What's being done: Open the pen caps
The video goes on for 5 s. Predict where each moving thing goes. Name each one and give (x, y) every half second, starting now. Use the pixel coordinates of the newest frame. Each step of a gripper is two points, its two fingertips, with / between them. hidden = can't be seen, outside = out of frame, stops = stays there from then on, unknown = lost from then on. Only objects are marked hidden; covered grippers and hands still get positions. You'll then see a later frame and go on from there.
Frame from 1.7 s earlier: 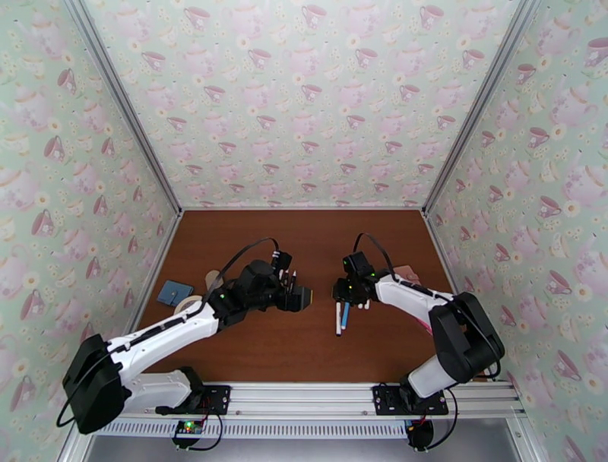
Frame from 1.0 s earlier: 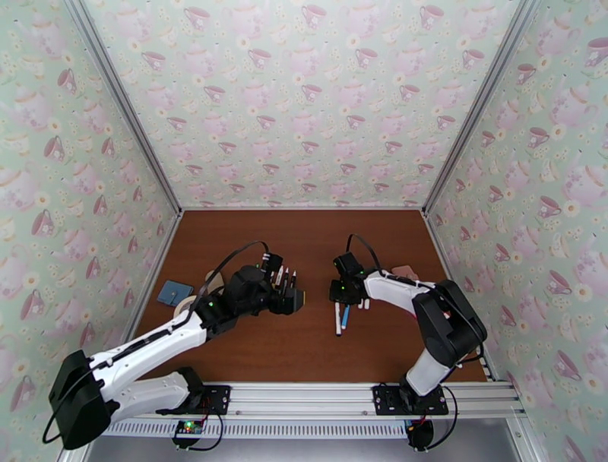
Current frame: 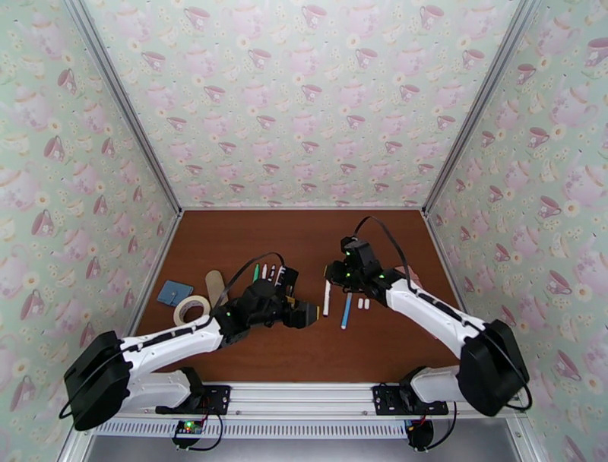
white marker: (327, 295) (321, 292) (315, 288) (313, 288) (313, 289) (313, 291) (313, 293) (315, 295) (316, 295) (315, 304) (310, 304)
black pen cap: (328, 276) (323, 272) (319, 268) (318, 267) (318, 269) (318, 271) (319, 273) (322, 276) (325, 274) hidden hidden
left gripper: (319, 313)/(316, 308) (321, 306)/(318, 302) (322, 299)/(319, 296) (324, 297)/(320, 294) (325, 297)/(321, 295) (323, 299)/(320, 297) (323, 301)/(320, 299) (322, 305)/(320, 303) (325, 304)/(322, 302) (323, 313)/(321, 310) (318, 312)/(316, 310)
right gripper: (325, 272)/(328, 275) (321, 268)/(323, 271) (316, 265)/(319, 268) (315, 264)/(318, 267) (315, 266)/(318, 269) (312, 267)/(315, 270) (313, 269)/(315, 271) (317, 271)/(320, 274) (319, 270)/(322, 272) (334, 260)/(337, 263) (355, 277)/(359, 280)

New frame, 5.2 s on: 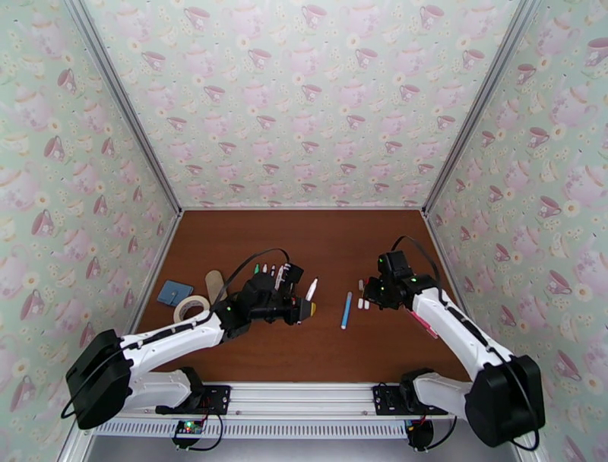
left gripper: (315, 309)/(313, 306) (315, 309)/(313, 306) (315, 309)/(313, 306) (315, 307)/(313, 304) (314, 303)/(311, 302) (313, 300)/(308, 299) (310, 298)/(304, 298) (307, 295)/(302, 295) (311, 295)/(305, 294) (316, 295)/(311, 293) (321, 295)/(316, 292)
right gripper: (365, 292)/(369, 295) (367, 297)/(372, 299) (369, 303)/(376, 304) (367, 298)/(376, 300) (360, 286)/(366, 289) (347, 283)/(351, 286) (337, 286)/(341, 289) (334, 287)/(338, 290) (336, 287)/(341, 290) (340, 288)/(346, 291) (344, 288)/(351, 291)

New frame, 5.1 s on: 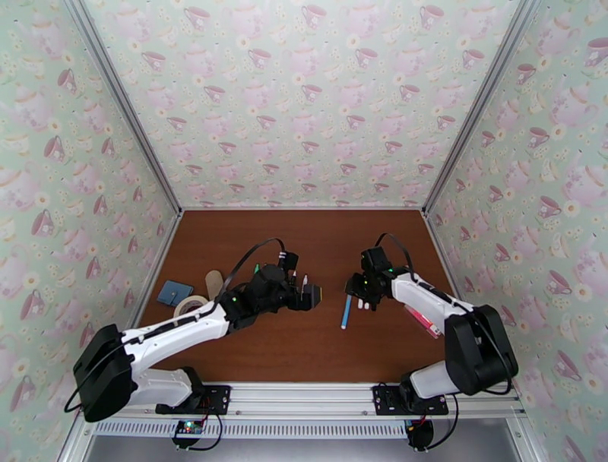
blue marker: (346, 312) (346, 312) (346, 311) (336, 298) (326, 285) (321, 283) (319, 287) (318, 289) stops
translucent pen cap: (350, 297) hidden (348, 297) (339, 282) (330, 266) (325, 264) (322, 268) (323, 271) (323, 273) (326, 275) (330, 273)
right gripper: (345, 288)/(352, 291) (343, 295)/(354, 297) (344, 296)/(351, 297) (336, 280)/(341, 282) (328, 264)/(330, 267) (322, 262)/(327, 265) (320, 265)/(332, 269) (317, 266)/(324, 270) (316, 269)/(319, 271) (319, 270)/(322, 272) (323, 268)/(326, 271)

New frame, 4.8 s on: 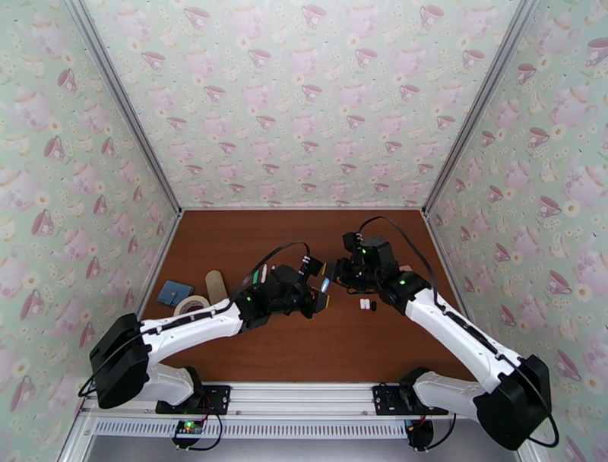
translucent pen cap: (330, 275) (331, 271) hidden hidden hidden (383, 303) (383, 306) (383, 306) hidden hidden hidden
right gripper: (323, 269)/(326, 272) (323, 266)/(326, 269) (344, 257)/(347, 260) (362, 273)/(365, 276) (372, 291)/(376, 293) (378, 300)/(385, 301) (378, 304)/(386, 305) (376, 297)/(385, 299) (367, 292)/(375, 294) (352, 290)/(358, 292) (341, 288)/(345, 291)

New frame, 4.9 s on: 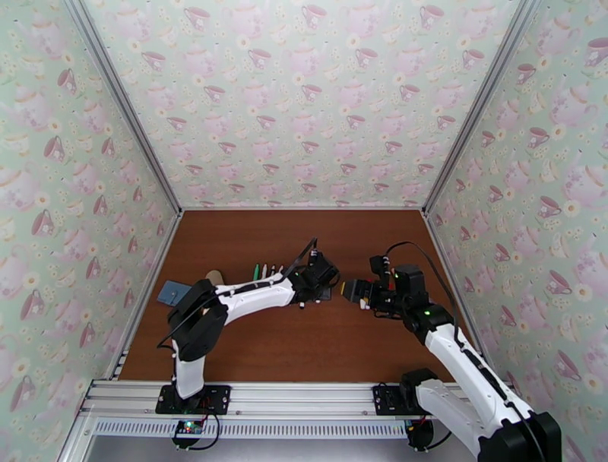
left gripper: (322, 298)/(316, 297) (320, 299)/(315, 298) (320, 298)/(313, 297) (324, 292)/(313, 290) (329, 285)/(313, 283) (309, 274)/(291, 271) (270, 271)/(250, 267) (231, 270)/(193, 274) (229, 268)/(190, 270) (231, 265)/(192, 266) (230, 262)/(193, 263)
right gripper: (341, 288)/(345, 291) (342, 289)/(345, 292) (342, 290)/(346, 293) (343, 290)/(347, 292) (344, 289)/(348, 292) (345, 287)/(349, 289) (347, 284)/(351, 286) (355, 278)/(359, 273) (363, 271)/(367, 264) (367, 268)/(370, 261) (369, 267)/(373, 260)

